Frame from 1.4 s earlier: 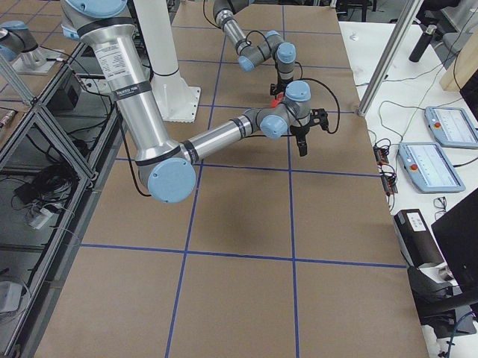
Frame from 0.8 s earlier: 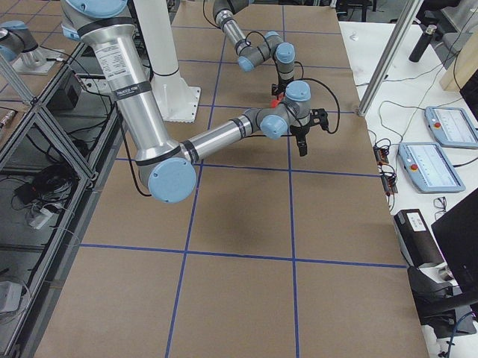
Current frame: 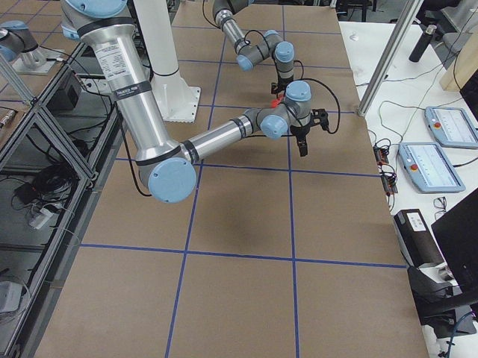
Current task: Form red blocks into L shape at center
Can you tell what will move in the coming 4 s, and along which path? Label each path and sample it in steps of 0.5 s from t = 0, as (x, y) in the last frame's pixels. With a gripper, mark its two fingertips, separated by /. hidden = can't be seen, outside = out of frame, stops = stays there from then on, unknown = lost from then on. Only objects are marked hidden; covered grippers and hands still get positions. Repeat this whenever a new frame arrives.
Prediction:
robot's left gripper: (278, 97)/(294, 96) (274, 86)/(290, 86) (274, 58)/(289, 61) (280, 30)/(289, 38) outside/(277, 8) outside/(269, 4) outside/(266, 6) stops
robot's right gripper: (299, 138)/(303, 155) (300, 138)/(304, 154) (311, 146)/(316, 165) (304, 188)/(310, 209) (289, 216)/(293, 239) (282, 219)/(283, 244) (276, 218)/(274, 244) (270, 210)/(266, 235) (266, 207)/(261, 232)

